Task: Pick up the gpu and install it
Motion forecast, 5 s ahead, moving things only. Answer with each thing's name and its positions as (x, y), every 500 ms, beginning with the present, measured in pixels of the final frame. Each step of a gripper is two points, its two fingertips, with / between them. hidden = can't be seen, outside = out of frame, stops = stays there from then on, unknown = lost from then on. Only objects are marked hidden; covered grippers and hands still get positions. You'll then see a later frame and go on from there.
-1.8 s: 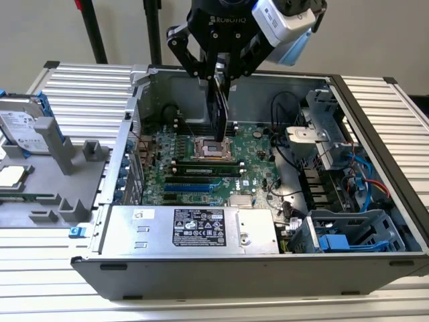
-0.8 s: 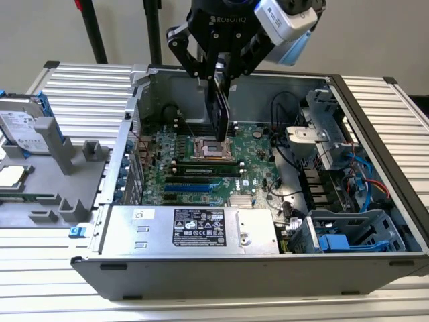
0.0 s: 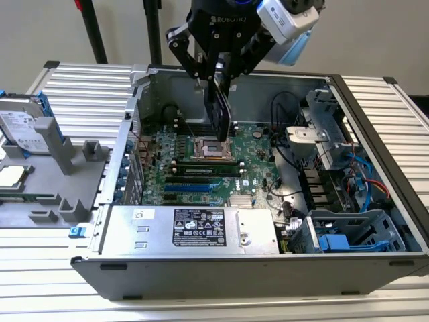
graphics card with black cooler: (213, 97) (212, 97) (211, 97) (210, 96) (209, 96) (208, 96) (207, 96) (206, 96) (205, 96) stops

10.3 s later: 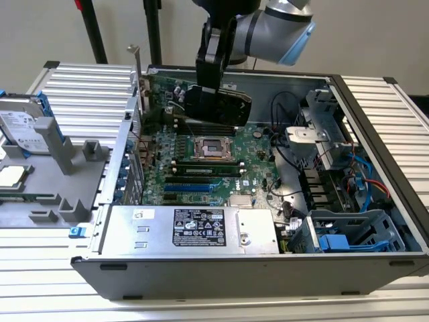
graphics card with black cooler: (194, 101) (194, 101) (194, 101) (194, 101) (196, 102) (198, 103) (203, 103) (208, 103) stops
black Robotiq gripper: (208, 105)/(213, 99) (209, 105)/(213, 99) (209, 105)/(213, 99) (210, 105)/(213, 99) (212, 106)/(215, 100) (216, 106)/(217, 100) (222, 106)/(223, 100) (227, 106)/(229, 100) stops

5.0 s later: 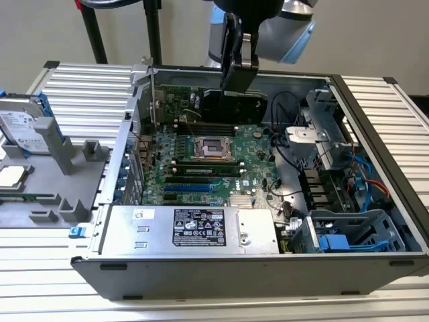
graphics card with black cooler: (210, 105) (210, 108) (210, 110) (210, 110) (211, 110) (212, 111) (214, 111) (214, 112) stops
black Robotiq gripper: (230, 108)/(231, 102) (230, 111)/(230, 105) (229, 113)/(230, 107) (229, 113)/(230, 107) (230, 114)/(231, 108) (231, 114)/(232, 108) (232, 115)/(233, 109) (233, 115)/(233, 109) (232, 117)/(233, 111) stops

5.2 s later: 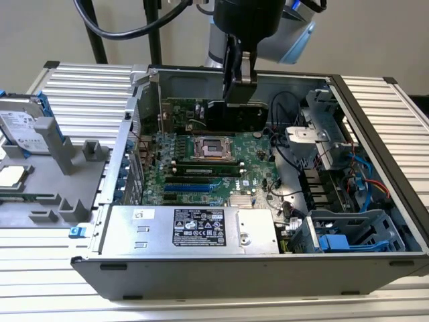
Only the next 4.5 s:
black Robotiq gripper: (232, 119)/(233, 113) (232, 120)/(232, 114) (232, 121)/(232, 115) (231, 122)/(232, 116) (231, 123)/(232, 117) (231, 124)/(232, 117) (231, 125)/(232, 119) (231, 126)/(231, 120) stops

